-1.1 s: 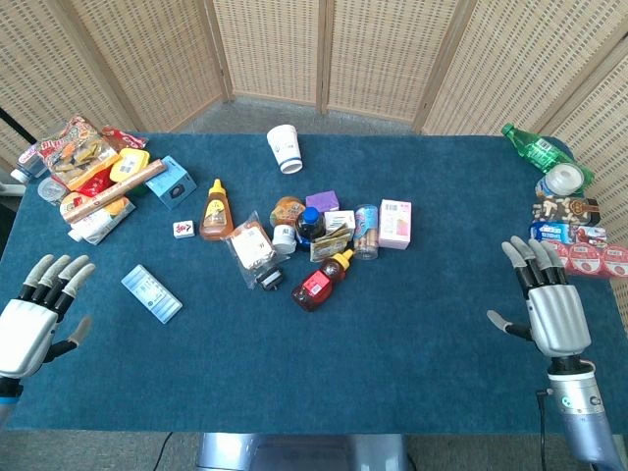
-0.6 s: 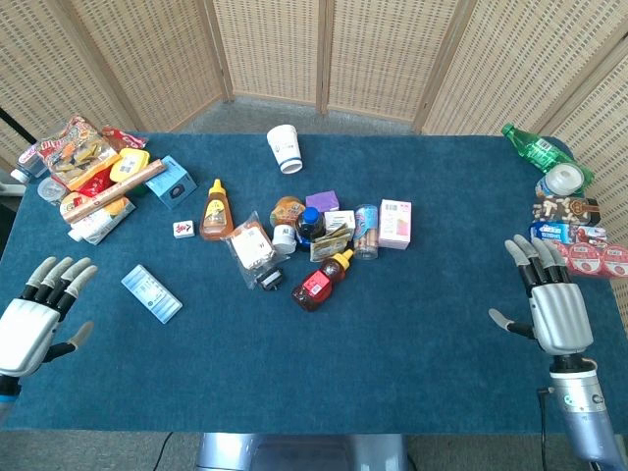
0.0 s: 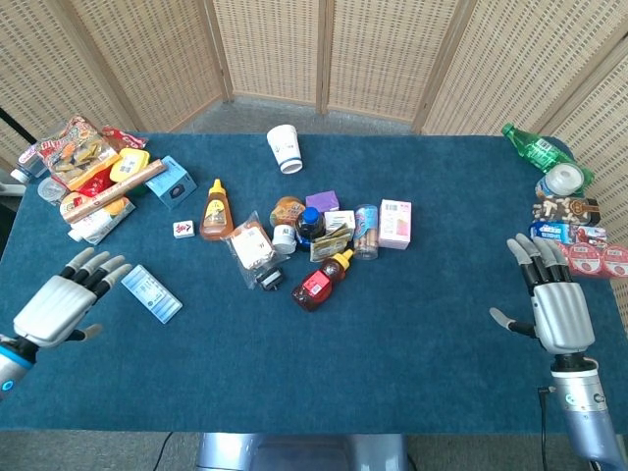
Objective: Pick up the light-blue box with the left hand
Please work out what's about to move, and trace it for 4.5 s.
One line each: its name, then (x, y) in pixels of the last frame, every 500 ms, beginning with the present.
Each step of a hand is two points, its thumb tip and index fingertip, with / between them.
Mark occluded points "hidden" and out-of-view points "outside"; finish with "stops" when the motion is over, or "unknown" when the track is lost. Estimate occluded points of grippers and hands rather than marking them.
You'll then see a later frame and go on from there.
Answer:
light-blue box: (152, 293) (152, 293) (152, 293) (152, 293) (151, 296) (145, 292) (136, 283) (141, 274) (142, 270) (145, 267)
left hand: (100, 328)/(130, 266) (124, 319)/(160, 264) (133, 321)/(172, 270) (137, 324)/(177, 276) (141, 324)/(174, 284) (139, 317)/(166, 282) (133, 308)/(159, 272) (137, 292)/(157, 256) (137, 288)/(155, 252) (137, 285)/(154, 250)

